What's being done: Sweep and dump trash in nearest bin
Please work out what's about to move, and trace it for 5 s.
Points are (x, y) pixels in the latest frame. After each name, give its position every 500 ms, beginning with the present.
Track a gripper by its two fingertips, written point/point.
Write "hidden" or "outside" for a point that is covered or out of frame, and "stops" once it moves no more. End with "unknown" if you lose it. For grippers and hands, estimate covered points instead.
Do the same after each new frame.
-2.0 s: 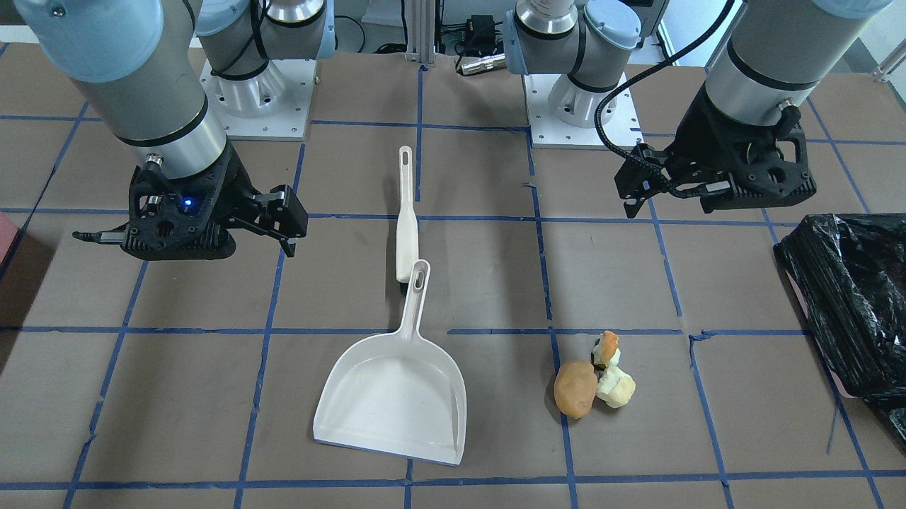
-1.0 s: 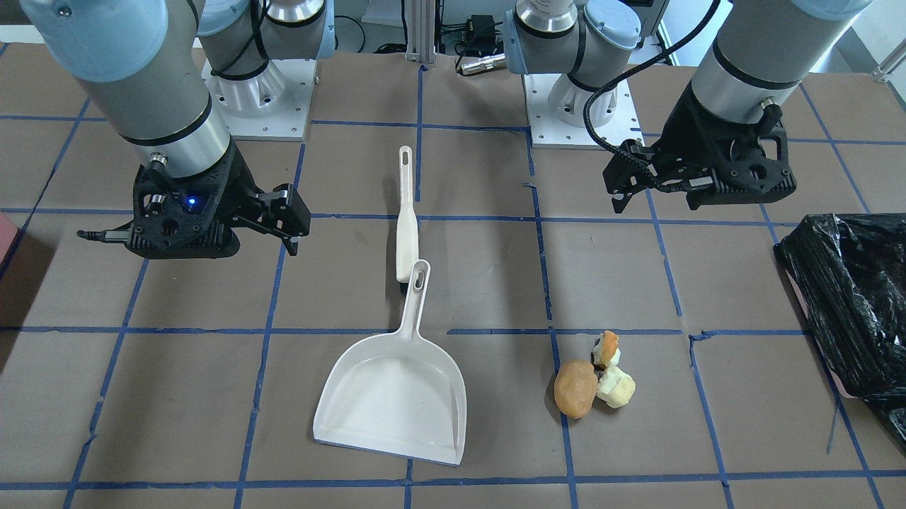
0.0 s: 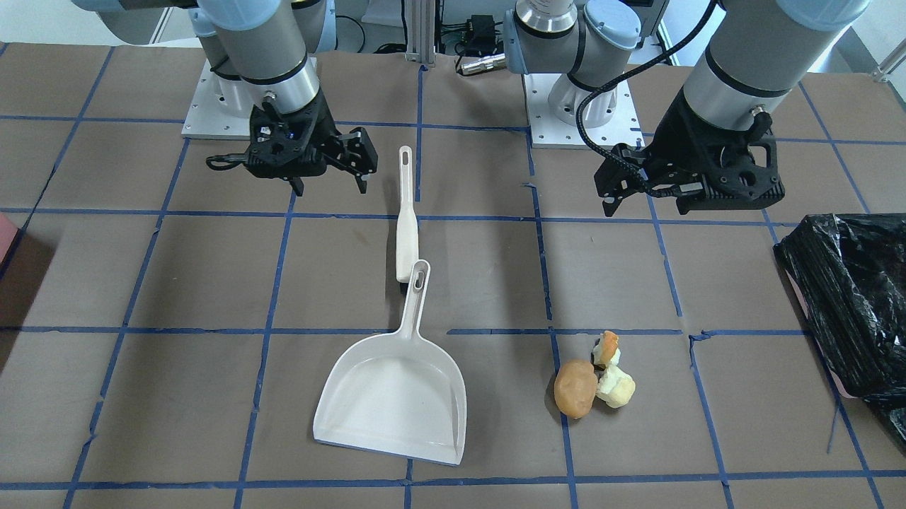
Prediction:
white dustpan: (394, 385) (394, 385) (394, 385) (394, 385) (394, 385) (394, 385) (394, 385) (394, 385) (394, 385) (396, 387) (433, 390)
robot's left gripper: (675, 209)/(608, 211) (645, 202)/(581, 201) (604, 218)/(541, 209) (554, 240)/(495, 226) (494, 275)/(437, 262) (450, 284)/(395, 276) (440, 281)/(388, 276) (439, 286)/(388, 281) (434, 289)/(392, 285) (421, 293)/(402, 291) (419, 299)/(400, 297)
robot's right gripper: (361, 192)/(303, 194) (407, 180)/(356, 183) (419, 174)/(372, 177) (424, 168)/(379, 171) (425, 177)/(381, 180) (429, 188)/(387, 190) (426, 190)/(390, 191) (414, 192)/(402, 193) stops

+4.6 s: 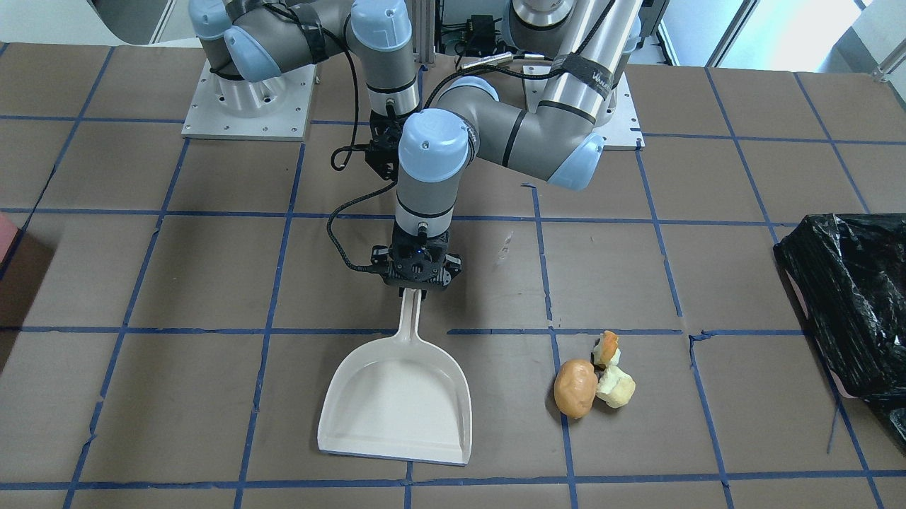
white hand brush: hidden hidden hidden (413, 242) (432, 270) (451, 301) (474, 335) (498, 370) (527, 383) (560, 370) (593, 357)
white dustpan: (396, 387) (442, 390) (488, 393) (533, 396) (603, 360) (675, 322) (700, 323) (704, 339) (704, 347) (698, 346) (692, 345)
brown potato: (575, 389) hidden hidden hidden hidden (575, 389) (575, 389) (575, 389) (583, 385) (601, 377) (619, 369)
bread piece with orange crust: (606, 349) (606, 349) (606, 349) (606, 349) (606, 349) (606, 349) (606, 349) (606, 349) (609, 346) (614, 340) (620, 334)
pale yellow food chunk: (616, 386) (616, 386) (616, 386) (616, 386) (616, 386) (616, 386) (616, 386) (616, 386) (623, 385) (638, 384) (653, 383)
robot's left gripper: (421, 293)/(402, 291) (417, 301)/(398, 299) (458, 306)/(437, 303) (571, 286)/(548, 280) (664, 257)/(643, 246) (762, 246)/(745, 231) (821, 271)/(806, 255) (814, 307)/(801, 291) (795, 308)/(784, 291) (788, 311)/(777, 295) (783, 314)/(772, 298)
robot's right gripper: (418, 194)/(405, 195) (418, 194)/(405, 194) (417, 194)/(404, 195) (419, 196)/(406, 197) (441, 215)/(426, 216) (456, 243)/(441, 244) (481, 284)/(465, 285) (496, 323)/(481, 324) (519, 325)/(504, 327) (543, 314)/(529, 316) (578, 303)/(564, 305)

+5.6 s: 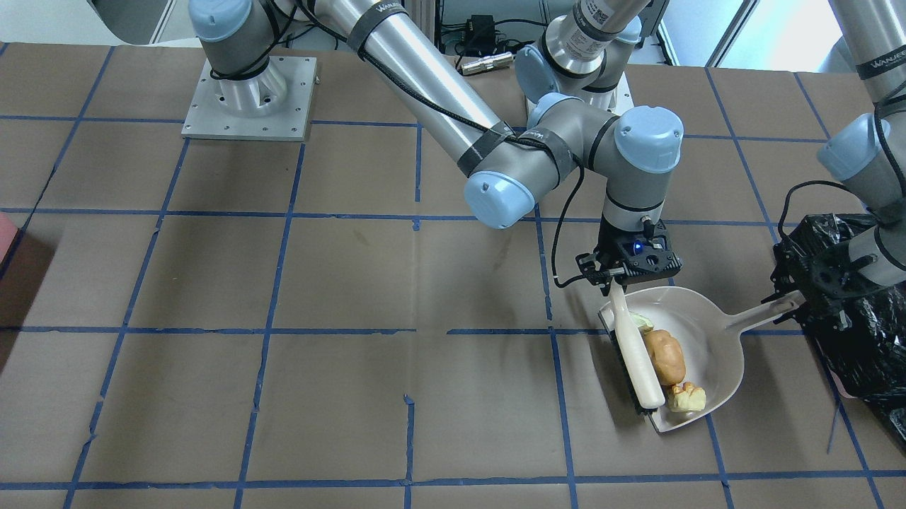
white hand brush: (634, 349) (662, 330) (641, 342) (614, 358) (587, 375) (531, 389) (479, 344) (431, 275) (394, 219) (407, 216) (419, 214)
white dustpan: (685, 349) (683, 351) (681, 356) (680, 361) (678, 367) (688, 371) (741, 356) (810, 333) (869, 307) (881, 268) (894, 230)
brown potato: (664, 356) (683, 353) (678, 356) (670, 361) (663, 365) (675, 371) (734, 357) (812, 334) (877, 306) (888, 256) (900, 207)
bread piece with orange crust: (640, 327) (645, 313) (641, 319) (636, 328) (631, 338) (640, 345) (694, 337) (764, 322) (826, 304) (854, 268) (882, 232)
pale yellow food chunk: (687, 399) (688, 401) (687, 405) (686, 409) (685, 414) (704, 418) hidden hidden hidden hidden hidden
robot's left gripper: (773, 319)/(762, 302) (772, 319)/(761, 303) (771, 321)/(761, 304) (767, 323)/(757, 306) (764, 326)/(752, 310) (776, 327)/(763, 311) (801, 321)/(786, 305) (861, 291)/(842, 277) outside outside outside
robot's right gripper: (618, 290)/(604, 293) (647, 271)/(632, 274) (644, 265)/(630, 267) (619, 273)/(604, 275) (578, 303)/(563, 305) (527, 327)/(511, 329) (472, 285)/(456, 285) (431, 223)/(416, 222) (405, 161)/(390, 160) (419, 146)/(405, 146) (427, 160)/(414, 161)

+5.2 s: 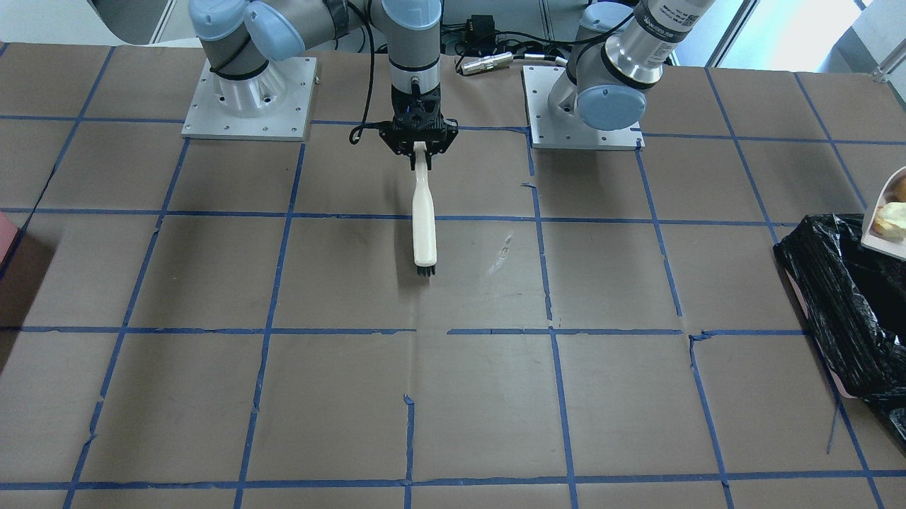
white hand brush: (423, 213) (419, 220) (414, 227) (412, 231) (413, 233) (407, 231) (400, 229) (393, 227) stops
white dustpan: (897, 218) (893, 225) (888, 232) (886, 236) (885, 236) (888, 235) (892, 233) (895, 231) (870, 270) (836, 322) (761, 368)
brown potato: (903, 191) (901, 200) (900, 210) (899, 215) (900, 216) (900, 237) (900, 262) (900, 288) stops
bread piece with orange crust: (890, 221) (881, 228) (872, 235) (867, 239) (867, 238) hidden hidden hidden hidden hidden hidden
robot's left gripper: outside outside outside outside outside outside outside outside outside outside (838, 258)/(811, 247)
robot's right gripper: (427, 167)/(414, 168) (420, 179)/(407, 180) (415, 184)/(402, 185) (417, 185)/(404, 185) (418, 187)/(405, 187) (425, 186)/(396, 187) (436, 190)/(387, 191) (410, 212)/(356, 210) (361, 228)/(298, 222) (297, 243)/(222, 236) (233, 257)/(154, 253)

